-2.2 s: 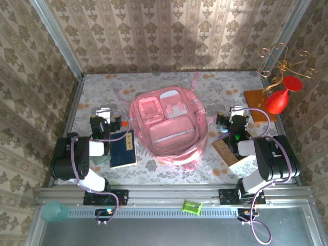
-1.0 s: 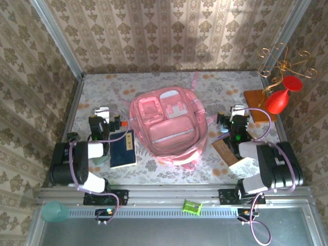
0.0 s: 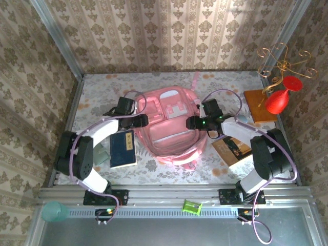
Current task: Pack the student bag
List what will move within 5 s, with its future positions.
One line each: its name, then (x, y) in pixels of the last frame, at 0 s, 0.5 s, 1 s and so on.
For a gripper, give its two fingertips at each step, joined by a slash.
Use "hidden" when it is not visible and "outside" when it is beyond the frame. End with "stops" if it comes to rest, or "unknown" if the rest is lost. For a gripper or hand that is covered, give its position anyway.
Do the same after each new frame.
pink backpack: (169, 125) (168, 120) (171, 111) (170, 108) (165, 109) (156, 108) (152, 108) (160, 107) (166, 106) (167, 105) (168, 104)
dark blue book: (123, 149) (123, 149) (123, 149) (123, 149) (121, 149) (114, 150) stops
orange and black highlighter: hidden (118, 124) (118, 124) hidden hidden (104, 124) hidden hidden hidden hidden hidden
pale green wallet: (98, 155) (98, 155) (98, 155) (98, 155) (97, 156) (92, 159) (91, 160) hidden (91, 160) hidden hidden
robot's left gripper: (135, 122)/(146, 121) (143, 114)/(153, 112) (146, 91)/(156, 89) (130, 88)/(143, 86) (115, 120)/(130, 118) (118, 124)/(133, 123) (120, 120)/(133, 116) (126, 121)/(139, 117) (136, 103)/(148, 100) (159, 123)/(169, 125) (177, 133)/(186, 135)
robot's right gripper: (188, 125)/(198, 125) (182, 122)/(188, 123) (183, 112)/(184, 113) (179, 105)/(180, 106) (171, 109)/(172, 110) (154, 109)/(161, 111) (181, 95)/(193, 98) (189, 105)/(189, 105) (201, 107)/(201, 107) (195, 106)/(195, 106) (198, 103)/(199, 103)

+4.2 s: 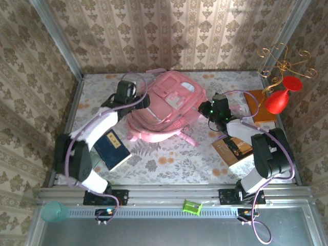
robot's left gripper: (133, 101)/(147, 99) (170, 137)/(179, 139) (177, 130)/(183, 131) (175, 127)/(181, 128) (174, 127)/(179, 127) (174, 124)/(179, 125) (173, 122)/(178, 122) stops
robot's right gripper: (201, 107)/(201, 107) (195, 103)/(195, 103) (199, 102)/(199, 103) stops

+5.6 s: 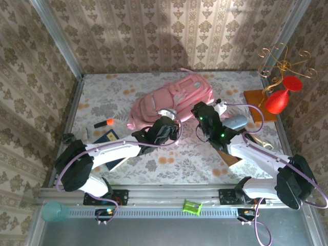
pink backpack: (171, 103) (171, 103) (170, 104) (166, 105) (165, 106) (167, 107) (169, 108) (171, 109) (173, 110) stops
robot's left gripper: (176, 124)/(177, 124) (169, 126)/(169, 126) (157, 129)/(157, 129) (159, 134)/(159, 135) (166, 135)/(166, 135) (169, 136)/(169, 137) (160, 136)/(161, 136) (164, 139)/(164, 139) (169, 140)/(169, 141) (172, 141)/(172, 141) (166, 139)/(166, 139)
robot's right gripper: (199, 104)/(199, 104) (202, 107)/(202, 107) (203, 107)/(203, 107) (200, 98)/(205, 101) (179, 124)/(190, 130) (179, 124)/(185, 129) (191, 119)/(191, 119) (189, 116)/(197, 121) (181, 128)/(190, 133) (180, 131)/(189, 136) (193, 127)/(193, 127)

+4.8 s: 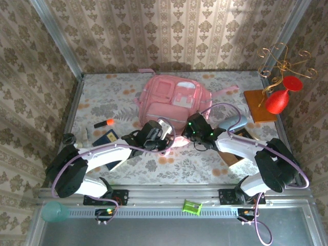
robot's left gripper: (171, 141)/(171, 141) (162, 138)/(163, 138) (168, 142)/(168, 142) (168, 142)/(169, 143) (169, 142)/(171, 143) (165, 142)/(166, 142) (164, 141)/(164, 141) (168, 142)/(168, 142) (172, 145)/(172, 145) (168, 143)/(168, 143) (158, 139)/(158, 139)
robot's right gripper: (186, 132)/(186, 132) (197, 120)/(197, 121) (196, 123)/(196, 123) (196, 123)/(196, 123) (196, 123)/(196, 123) (197, 123)/(198, 123) (200, 116)/(201, 116) (191, 119)/(199, 122) (191, 124)/(198, 126) (199, 123)/(199, 123) (202, 118)/(202, 118)

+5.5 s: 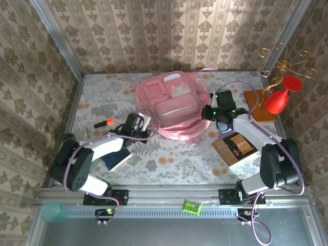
pink backpack: (174, 105) (175, 105) (177, 106) (177, 106) (174, 107) (170, 106) (168, 106) (167, 106) stops
robot's left gripper: (147, 132)/(148, 132) (146, 129)/(147, 129) (158, 134)/(158, 134) (157, 134)/(157, 134) (153, 135)/(153, 135) (144, 130)/(144, 130) (139, 127)/(139, 127) (142, 120)/(153, 126) (175, 124)/(178, 133) (175, 126)/(175, 126) (167, 112)/(167, 112)
robot's right gripper: (204, 113)/(204, 113) (205, 107)/(205, 107) (202, 113)/(207, 116) (196, 126)/(206, 129) (199, 129)/(199, 129) (199, 125)/(199, 125) (197, 121)/(198, 121) (192, 123)/(193, 123) (190, 122)/(190, 123) (190, 121)/(193, 122) (192, 124)/(197, 125)

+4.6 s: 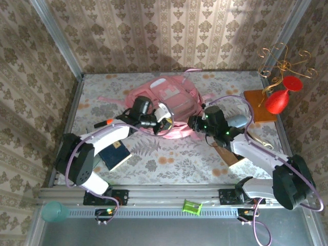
pink backpack: (166, 106) (166, 108) (161, 106) (159, 105) (158, 104) stops
brown and black book: (235, 149) (235, 149) (235, 149) (222, 150) (203, 152) (195, 152) stops
robot's left gripper: (173, 123)/(173, 123) (163, 109)/(163, 109) (154, 112)/(155, 112) (155, 114)/(156, 115) (154, 113)/(155, 114) (145, 108)/(153, 112) (171, 140)/(177, 145) (173, 143)/(181, 148) (178, 155)/(185, 158) (180, 151)/(189, 155) (181, 152)/(188, 154)
robot's right gripper: (190, 120)/(194, 121) (194, 125)/(200, 125) (224, 134)/(239, 141) (218, 140)/(229, 147) (183, 146)/(194, 150) (202, 151)/(216, 156) (201, 155)/(215, 162) (202, 151)/(215, 158) (203, 145)/(216, 150) (204, 154)/(216, 159) (202, 152)/(209, 156)

